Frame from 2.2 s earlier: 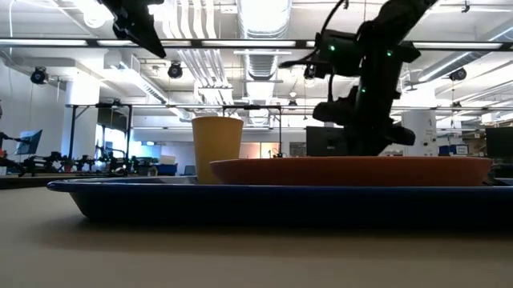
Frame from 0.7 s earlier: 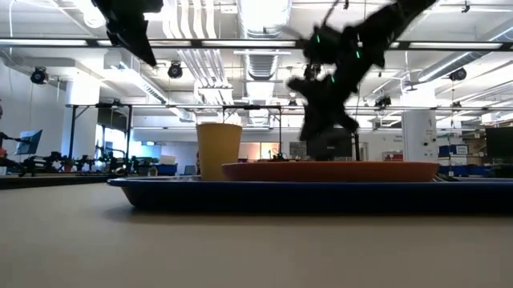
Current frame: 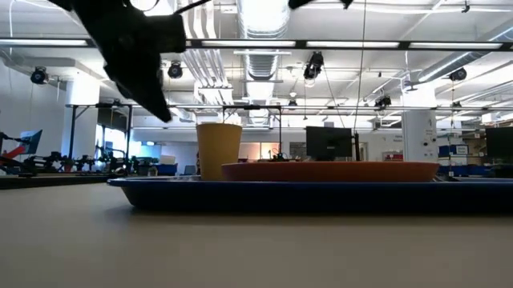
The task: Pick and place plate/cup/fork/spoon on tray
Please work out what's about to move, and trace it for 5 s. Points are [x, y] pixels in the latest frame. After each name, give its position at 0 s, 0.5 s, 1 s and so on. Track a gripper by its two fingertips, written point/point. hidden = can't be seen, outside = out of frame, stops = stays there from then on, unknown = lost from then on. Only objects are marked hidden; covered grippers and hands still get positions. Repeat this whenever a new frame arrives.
blue tray: [329, 196] [329, 196] [319, 196] [287, 196] [273, 196] [273, 196] [273, 196] [273, 196] [277, 196] [281, 196] [283, 196]
orange plate: [330, 173] [330, 173] [317, 173] [277, 172] [268, 172] [268, 172] [268, 172] [268, 172] [270, 172] stops
yellow cup: [219, 154] [219, 154] [212, 154] [189, 153] [178, 153] stops
metal fork: [437, 179] [437, 179] [424, 179] [383, 180] stops
metal spoon: [448, 178] [448, 178] [438, 178] [410, 178] [402, 178] stops
robot's left gripper: [167, 116]/[167, 116] [186, 169]/[186, 169] [161, 187]/[161, 187] [126, 193]/[126, 193] [144, 151]/[144, 151] [160, 68]/[160, 68] [148, 58]/[148, 58] [147, 61]/[147, 61] [147, 61]/[147, 61] [147, 61]/[147, 61] [151, 28]/[151, 28]
robot's right gripper: [291, 6]/[291, 6] outside outside outside [340, 8]/[341, 8] [360, 102]/[360, 102] [349, 144]/[349, 144] [353, 155]/[353, 155] [360, 180]/[361, 180] [361, 178]/[361, 178] [310, 115]/[311, 116]

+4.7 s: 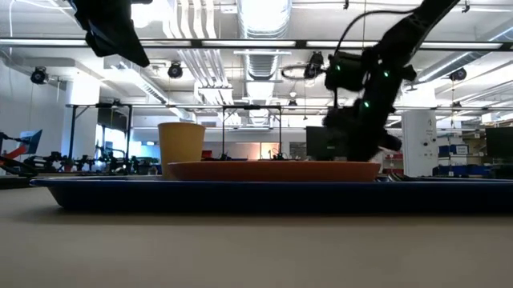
robot's left gripper: [147, 61]/[147, 61] [143, 18]/[143, 18] outside outside outside outside outside [115, 20]/[115, 20] [122, 70]/[122, 70] [131, 101]/[131, 101] [132, 103]/[132, 103]
robot's right gripper: [349, 169]/[350, 169] [290, 53]/[290, 53] outside outside outside outside outside [411, 22]/[410, 22] [411, 57]/[410, 58] [400, 84]/[399, 84] [410, 86]/[409, 86]

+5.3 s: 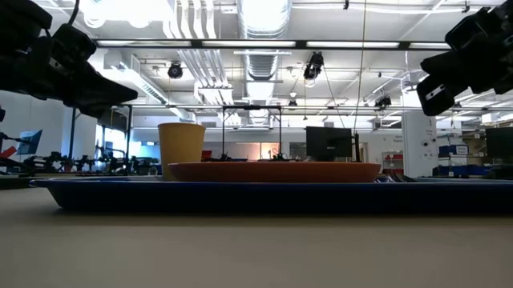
robot's left gripper: [132, 101]/[132, 101] [131, 100]/[131, 100] [131, 112]/[131, 112] [130, 118]/[130, 118] [132, 95]/[132, 95] [130, 88]/[130, 88] [124, 83]/[124, 83] [125, 89]/[125, 89] [125, 95]/[125, 95] [125, 74]/[125, 74] [121, 73]/[121, 73]
robot's right gripper: [424, 77]/[423, 77] [419, 80]/[418, 81] [420, 86]/[419, 87] [420, 85]/[419, 86] [420, 83]/[419, 83] [423, 84]/[422, 84] [423, 85]/[422, 85] [423, 84]/[422, 84] [423, 84]/[422, 84] stops

